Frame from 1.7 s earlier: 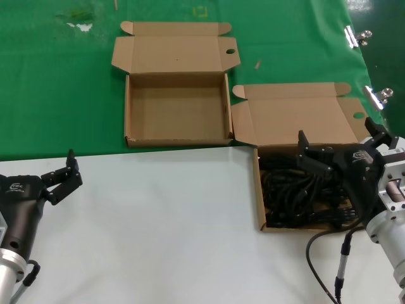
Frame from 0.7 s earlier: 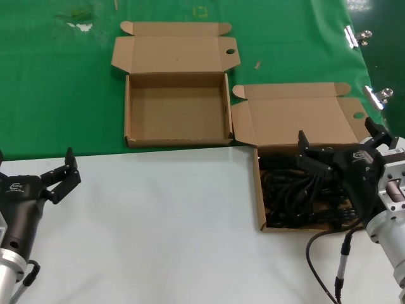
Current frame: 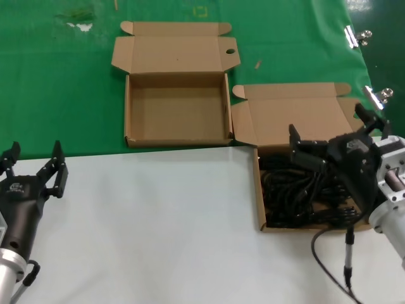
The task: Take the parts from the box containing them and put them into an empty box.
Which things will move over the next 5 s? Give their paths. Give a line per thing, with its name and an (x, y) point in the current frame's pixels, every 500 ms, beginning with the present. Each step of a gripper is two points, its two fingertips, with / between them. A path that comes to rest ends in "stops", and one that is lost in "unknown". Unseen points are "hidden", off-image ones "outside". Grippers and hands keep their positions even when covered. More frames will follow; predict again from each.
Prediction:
bundled black power cable: (308, 184) (308, 184) (308, 184) (308, 184) (308, 184) (308, 184) (308, 184) (308, 184) (312, 182) (313, 170) (306, 152)
robot's left gripper: (13, 145)/(58, 144) (29, 141)/(45, 141) (34, 141)/(40, 141) stops
robot's right gripper: (292, 127)/(356, 107) (285, 124)/(338, 76) (290, 151)/(311, 83) (304, 174)/(295, 109) (318, 188)/(294, 132) (323, 192)/(295, 142) (325, 200)/(297, 153) (323, 202)/(300, 163) (315, 205)/(301, 180) (311, 201)/(306, 191) (306, 168)/(303, 162)

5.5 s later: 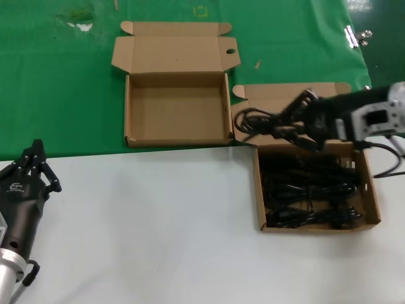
bundled black power cable: (271, 123) (220, 104) (188, 100) (179, 103) (176, 112) (175, 119) stops
robot's left gripper: (35, 141)/(39, 141) (35, 141)/(39, 141) (35, 141)/(39, 141) (35, 141)/(39, 141) (35, 141)/(39, 141) (35, 141)/(39, 141) (35, 141)/(39, 141) (35, 141)/(39, 141) (32, 141)/(42, 141) (21, 143)/(52, 143) (8, 146)/(62, 146)
robot's right gripper: (266, 132)/(265, 126) (215, 114)/(214, 108) (182, 111)/(180, 106) (171, 113)/(169, 108) (170, 119)/(168, 113) (170, 123)/(165, 108) (180, 125)/(171, 87) (191, 122)/(185, 69) (192, 125)/(186, 67) (191, 135)/(199, 78) (201, 141)/(225, 89)

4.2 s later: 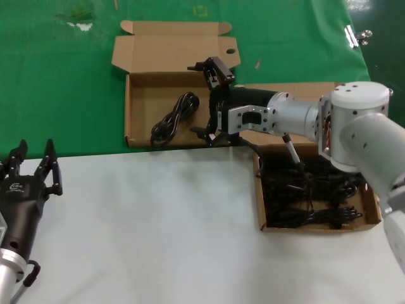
robot's left gripper: (29, 141)/(45, 141) (14, 144)/(57, 144) (3, 148)/(66, 148) outside/(70, 151) stops
robot's right gripper: (191, 129)/(189, 71) (194, 138)/(208, 82) (208, 142)/(239, 94) (235, 142)/(280, 106) (273, 139)/(330, 118) (300, 136)/(363, 124) stops

